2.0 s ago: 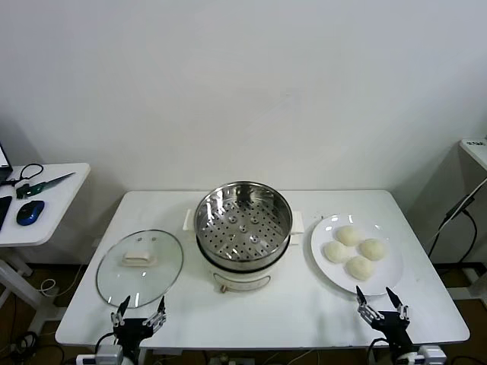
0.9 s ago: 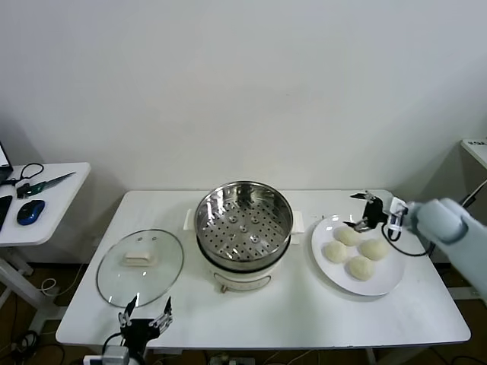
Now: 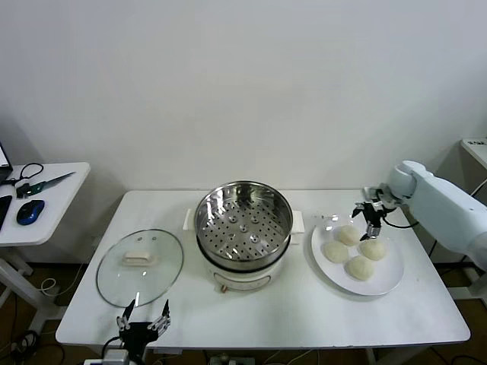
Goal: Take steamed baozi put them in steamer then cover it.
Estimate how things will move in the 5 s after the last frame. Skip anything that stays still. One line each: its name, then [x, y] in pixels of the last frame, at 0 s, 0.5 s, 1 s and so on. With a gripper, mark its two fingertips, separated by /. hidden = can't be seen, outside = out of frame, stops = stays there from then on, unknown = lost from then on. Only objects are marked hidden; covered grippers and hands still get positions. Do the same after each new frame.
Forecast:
white baozi: [348, 236] [346, 235] [345, 227] [310, 218] [276, 209] [248, 202] [246, 205] stops
robot's left gripper: [135, 299]/[168, 298] [137, 301]/[169, 300] [137, 301]/[169, 300] [138, 302]/[170, 302] [136, 304]/[169, 303] [137, 305]/[169, 303] [135, 305]/[167, 303] [136, 305]/[169, 303] [137, 304]/[170, 302] [137, 306]/[170, 304] [137, 309]/[170, 307]
robot's right gripper: [352, 221]/[359, 244] [347, 227]/[352, 246] [339, 204]/[345, 221] [270, 167]/[288, 182] [241, 196]/[263, 200] [238, 205]/[259, 207] [233, 205]/[259, 209] [269, 188]/[298, 198] [334, 206]/[354, 230] [346, 225]/[356, 252] [339, 237]/[344, 262]

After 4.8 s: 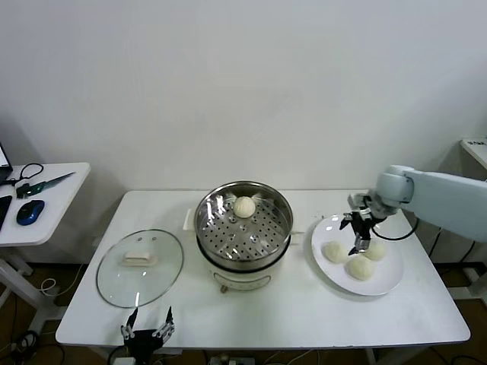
white baozi: [336, 252] [336, 252] [334, 243] [311, 209] [259, 189] [223, 212] [218, 225] stops
robot's right gripper: [341, 233]/[348, 258] [339, 242]/[343, 265] [335, 239]/[337, 258] [313, 182]/[317, 202] [240, 183]/[245, 205] [222, 210]/[226, 232] [219, 213]/[223, 238] [256, 194]/[263, 220] [345, 214]/[354, 241] [369, 247]/[378, 274] [363, 253]/[371, 279]

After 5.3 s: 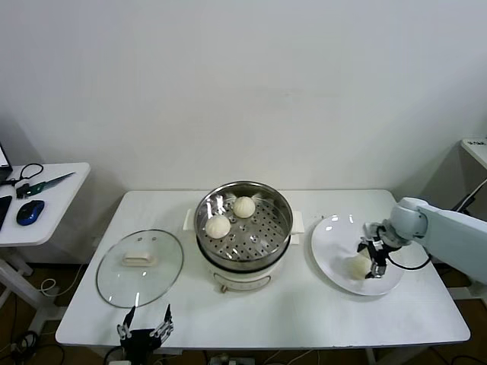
white baozi: [360, 268] [357, 259] [336, 224] [278, 192] [250, 230] [241, 246] stops
robot's right gripper: [360, 254]/[367, 279] [356, 254]/[362, 276] [328, 195]/[342, 215] [252, 196]/[278, 205] [238, 235]/[264, 237] [229, 247]/[255, 247] [239, 230]/[270, 235] [332, 194]/[357, 214] [370, 217]/[384, 242] [374, 232]/[383, 256] [373, 239]/[380, 260]

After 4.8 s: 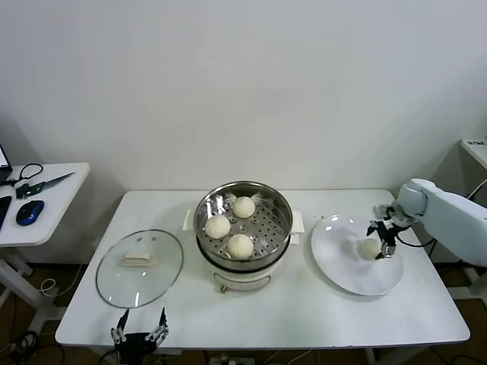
white baozi: [371, 249] [374, 246] [346, 202] [278, 195] [266, 218] [266, 227] stops
robot's left gripper: [129, 308]/[164, 306] [130, 308]/[165, 306] [130, 305]/[165, 304] [128, 304]/[163, 303] [128, 303]/[163, 302] [129, 303]/[163, 302] [127, 303]/[162, 301] [121, 293]/[157, 290] [115, 276]/[151, 274] [111, 266]/[148, 266] [101, 252]/[133, 261]
robot's right gripper: [371, 237]/[379, 261] [374, 237]/[380, 257] [339, 189]/[345, 210] [276, 187]/[283, 210] [268, 209]/[273, 232] [267, 214]/[271, 238] [267, 202]/[271, 229] [279, 147]/[269, 172] [344, 149]/[321, 166] [386, 222]/[359, 231] [390, 275]/[360, 278]

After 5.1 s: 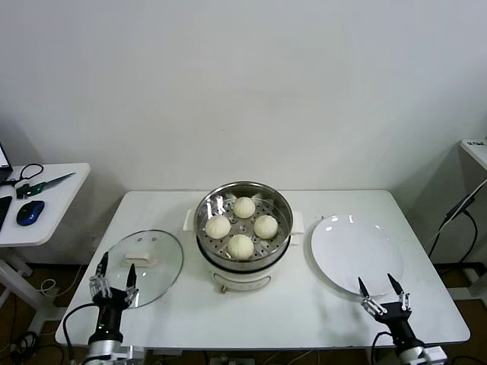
glass lid with white handle: [140, 268] [140, 268] [140, 268] [140, 268] [140, 268] [137, 263] [125, 246] [130, 227] [177, 215] [228, 216] [244, 220]
robot's left gripper: [106, 252]/[134, 263] [128, 249]/[137, 262] [130, 247]/[135, 261] [130, 242]/[134, 256] [133, 245]/[135, 253] [135, 249]/[136, 251] [120, 233]/[121, 235] [112, 201]/[113, 202] [160, 188]/[161, 190] [219, 191]/[219, 193] [242, 195]/[243, 197]
robot's right gripper: [387, 279]/[358, 282] [386, 287]/[356, 288] [385, 289]/[355, 289] [383, 290]/[352, 291] [382, 292]/[351, 292] [381, 292]/[350, 292] [384, 291]/[353, 291] [382, 291]/[351, 292] [383, 287]/[352, 287] [387, 286]/[355, 286] [388, 287]/[357, 287]

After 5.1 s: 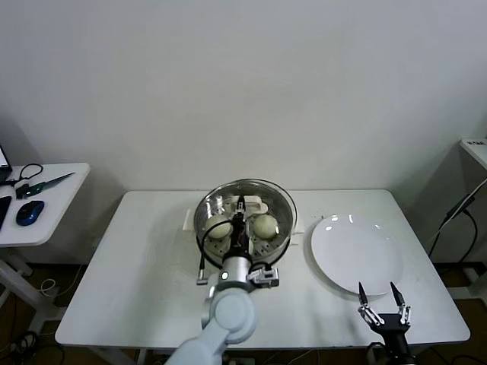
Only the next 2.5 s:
robot's left gripper: [242, 195]/[242, 197] [241, 198]/[242, 200] [240, 199]/[241, 201] [241, 195]/[243, 206] [221, 193]/[233, 216] [158, 206]/[189, 220]

